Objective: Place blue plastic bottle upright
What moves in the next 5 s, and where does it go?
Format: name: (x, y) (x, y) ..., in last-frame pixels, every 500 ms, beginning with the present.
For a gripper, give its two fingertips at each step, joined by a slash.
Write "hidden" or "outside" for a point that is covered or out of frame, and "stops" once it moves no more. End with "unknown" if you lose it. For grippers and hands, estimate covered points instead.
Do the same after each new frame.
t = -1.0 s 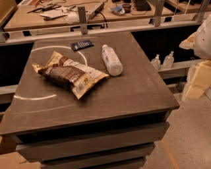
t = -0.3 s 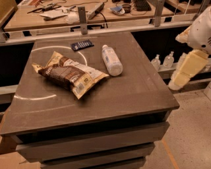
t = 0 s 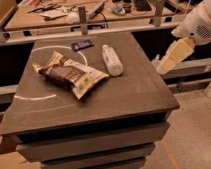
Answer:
clear plastic bottle with blue label: (112, 61) (112, 61) (112, 61) (112, 61) (112, 61) (112, 61) (112, 61) (112, 61) (112, 61) (114, 61) (114, 56)
robot gripper: (160, 71)/(172, 33) (147, 53)/(168, 29) (136, 37)/(164, 30) (125, 35)/(157, 37) (114, 37)/(149, 48) (102, 44)/(137, 53) (94, 47)/(130, 53) (92, 49)/(125, 52) (97, 51)/(123, 53) (102, 55)/(119, 54) (101, 50)/(118, 48)

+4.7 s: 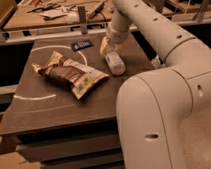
clear plastic bottle with blue label: (114, 60) (113, 54) (113, 44) (111, 34) (109, 35) (108, 37) (107, 36) (106, 39) (106, 43) (106, 45) (105, 48)
robot gripper: (102, 55)/(119, 54) (101, 47)/(117, 45) (101, 35)/(114, 31) (100, 24)/(108, 19) (98, 25)/(105, 19) (99, 28)/(105, 23) (101, 29)/(106, 23) (99, 36)/(105, 25) (100, 41)/(106, 28) (100, 45)/(107, 32) (101, 53)/(114, 33)

